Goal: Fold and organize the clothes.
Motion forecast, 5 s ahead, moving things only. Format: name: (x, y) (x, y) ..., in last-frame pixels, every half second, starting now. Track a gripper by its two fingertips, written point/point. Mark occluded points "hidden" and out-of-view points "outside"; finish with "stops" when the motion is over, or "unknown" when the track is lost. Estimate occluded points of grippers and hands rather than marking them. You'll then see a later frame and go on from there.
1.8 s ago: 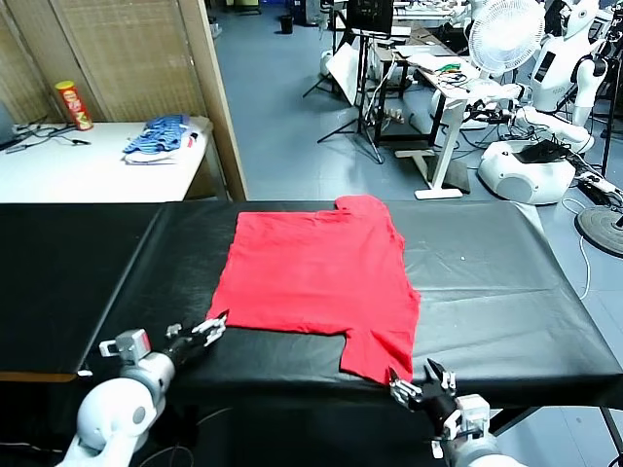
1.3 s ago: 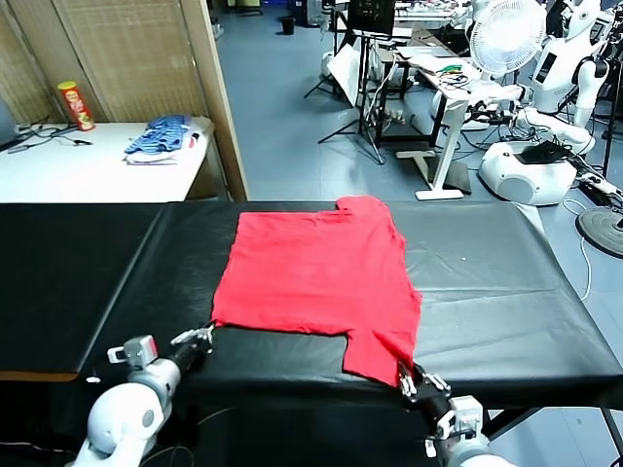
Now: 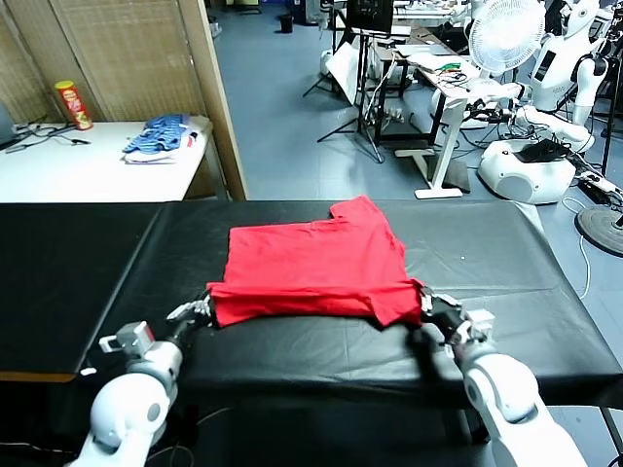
red t-shirt: (320, 267) (319, 267) (317, 268) (316, 275) (315, 282) (316, 291) (317, 301) stops
robot's left gripper: (211, 290)/(214, 289) (207, 288)/(214, 287) (200, 310)/(233, 305) (213, 315)/(221, 314) (203, 332)/(206, 332) (193, 344)/(209, 345) (190, 287)/(228, 287) (216, 247)/(247, 245) (228, 248)/(257, 246) (242, 247)/(246, 247) (234, 242)/(236, 242)
robot's right gripper: (412, 276)/(409, 276) (408, 276)/(385, 282) (412, 299)/(389, 306) (406, 310)/(404, 311) (418, 336)/(415, 337) (436, 351)/(401, 359) (450, 257)/(413, 262) (422, 227)/(391, 231) (399, 229)/(374, 231) (380, 232)/(378, 232) (384, 229)/(382, 230)

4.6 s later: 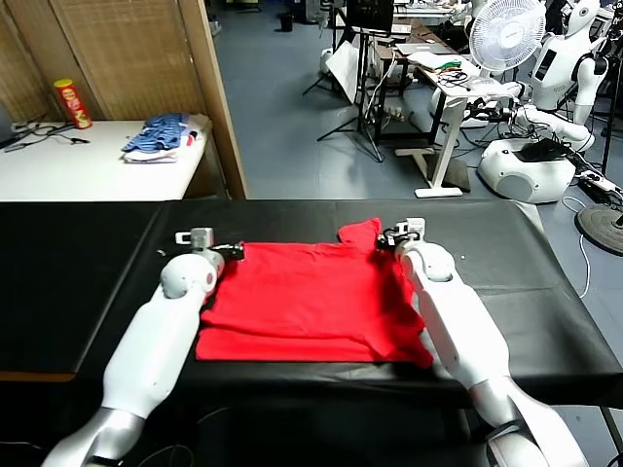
red t-shirt: (317, 301) (313, 300) (312, 311) (311, 320) (311, 321) (310, 321) (306, 319) (302, 317) stops
robot's left gripper: (242, 246)/(245, 245) (231, 241)/(233, 241) (213, 261)/(216, 261) (208, 290)/(211, 291) (204, 303)/(224, 307) (203, 285)/(236, 283) (218, 296)/(234, 294) (216, 290)/(219, 290) (194, 291)/(226, 289) (195, 312)/(227, 307) (209, 311)/(213, 311)
robot's right gripper: (380, 229)/(377, 229) (388, 232)/(386, 232) (401, 260)/(399, 260) (398, 295)/(395, 295) (417, 291)/(391, 296) (424, 271)/(391, 274) (399, 276)/(386, 277) (395, 275)/(388, 275) (417, 269)/(384, 272) (411, 266)/(377, 269) (411, 266)/(376, 271)

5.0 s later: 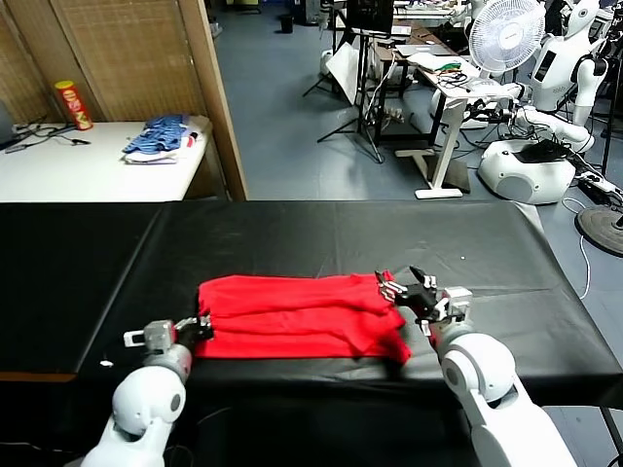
red t-shirt: (297, 316) (288, 312) (280, 308) (273, 305) (274, 307) (275, 308) (274, 308) (273, 308) (243, 301) (170, 284) (209, 292)
robot's left gripper: (209, 311)/(213, 311) (138, 287)/(142, 288) (216, 296)/(220, 296) (284, 283)/(288, 283) (280, 285)/(308, 282) (215, 291)/(251, 288) (209, 303)/(241, 293) (221, 313)/(241, 302) (216, 296)/(219, 296) (125, 258)/(129, 259) (232, 278)/(236, 279)
robot's right gripper: (411, 266)/(376, 271) (421, 274)/(385, 278) (433, 282)/(396, 285) (433, 284)/(396, 286) (401, 275)/(366, 281) (334, 281)/(302, 295) (340, 270)/(307, 283) (359, 253)/(323, 262) (390, 266)/(353, 274) (411, 284)/(373, 290) (414, 290)/(376, 296)

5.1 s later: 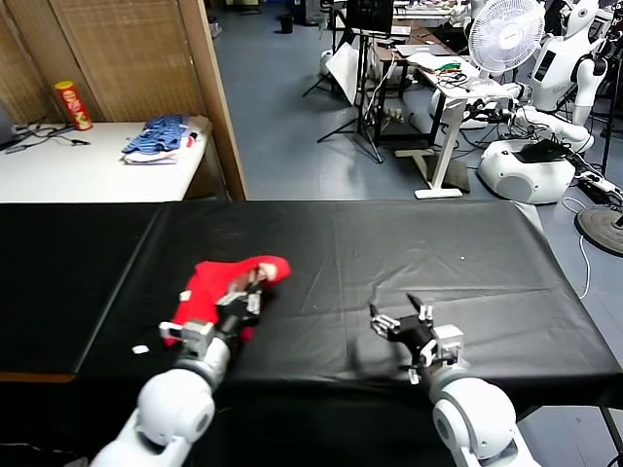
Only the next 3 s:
red t-shirt: (222, 295) (249, 306) (254, 303) (265, 296) stops
robot's left gripper: (254, 281)/(258, 281) (267, 277)/(302, 288) (239, 284)/(277, 293) (217, 297)/(256, 303) (196, 303)/(235, 305) (181, 326)/(222, 326) (165, 358)/(209, 359)
robot's right gripper: (407, 293)/(369, 300) (356, 304)/(322, 307) (317, 290)/(288, 284) (296, 269)/(292, 269) (348, 250)/(321, 269) (417, 304)/(377, 315) (451, 355)/(405, 361)

